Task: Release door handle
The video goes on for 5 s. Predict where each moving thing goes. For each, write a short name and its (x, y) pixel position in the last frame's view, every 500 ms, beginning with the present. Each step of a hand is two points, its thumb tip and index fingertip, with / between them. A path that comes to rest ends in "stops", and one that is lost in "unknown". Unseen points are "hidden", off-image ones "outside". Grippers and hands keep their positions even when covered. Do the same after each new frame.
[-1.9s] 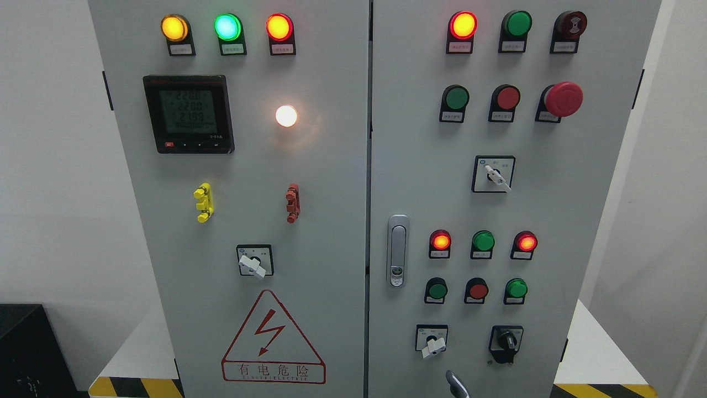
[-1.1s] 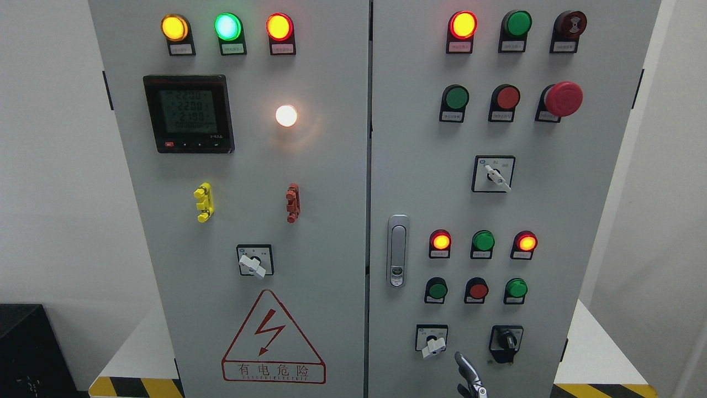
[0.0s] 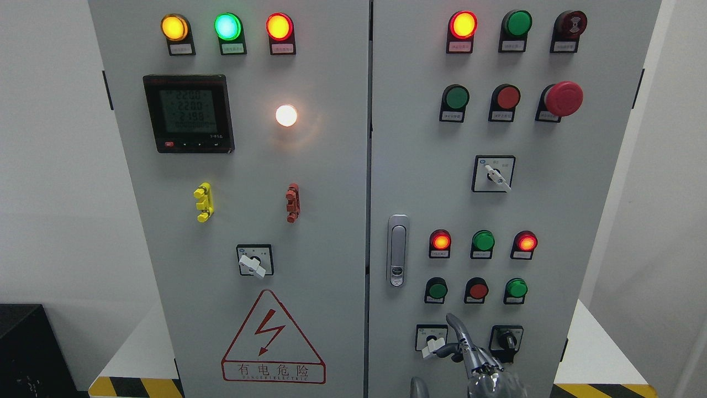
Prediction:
robot hand: (416, 379)/(450, 316) (386, 369)/(418, 304) (368, 345)/(396, 281) (361, 336)/(389, 275) (361, 332)/(390, 273) (365, 329)/(393, 270) (371, 326)/(395, 269) (371, 326)/(395, 269) (369, 328)/(394, 269) stops

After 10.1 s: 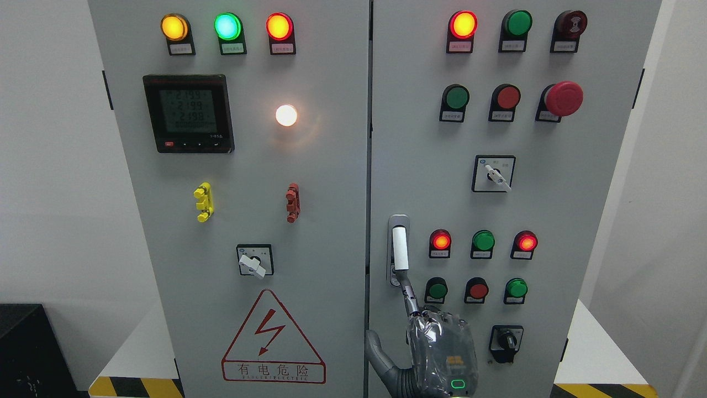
robot hand: (370, 332)/(400, 273) (370, 328)/(398, 296) (370, 323)/(398, 314) (370, 316)/(407, 311) (380, 298)/(418, 293) (387, 282)/(424, 280) (390, 272)/(425, 273) (391, 269)/(425, 271) (391, 267)/(425, 269) stops

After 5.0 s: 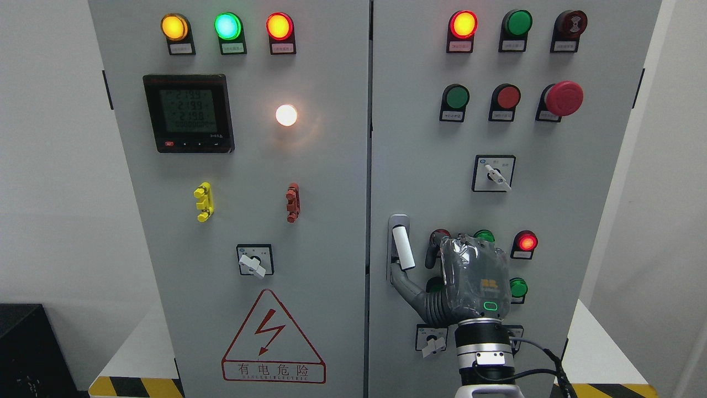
robot hand: (394, 264)/(430, 266) (398, 263)/(433, 266) (402, 264)/(435, 265) (405, 264)/(438, 265) (407, 264)/(440, 264) (408, 262)/(441, 263) (410, 259)/(443, 261) (413, 256)/(446, 259) (415, 253)/(447, 255) stops

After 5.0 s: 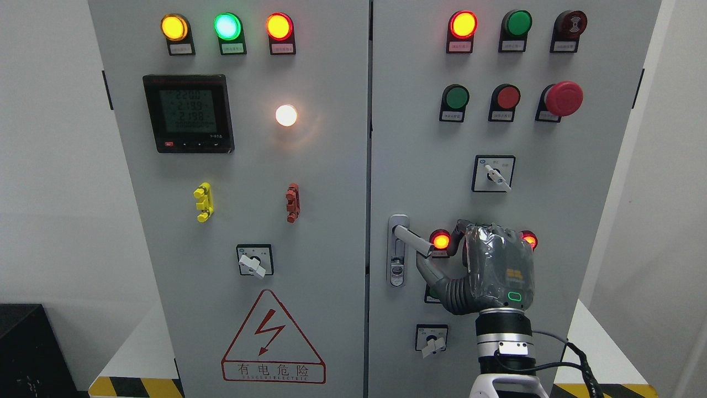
robot hand: (420, 253)/(451, 254) (422, 252)/(452, 252) (424, 251)/(454, 250) (426, 250)/(455, 248) (426, 250)/(455, 250) (425, 251)/(454, 254) (423, 253)/(452, 258) (421, 264)/(451, 267) (428, 284)/(456, 273) (444, 298)/(470, 266) (469, 303)/(505, 245)

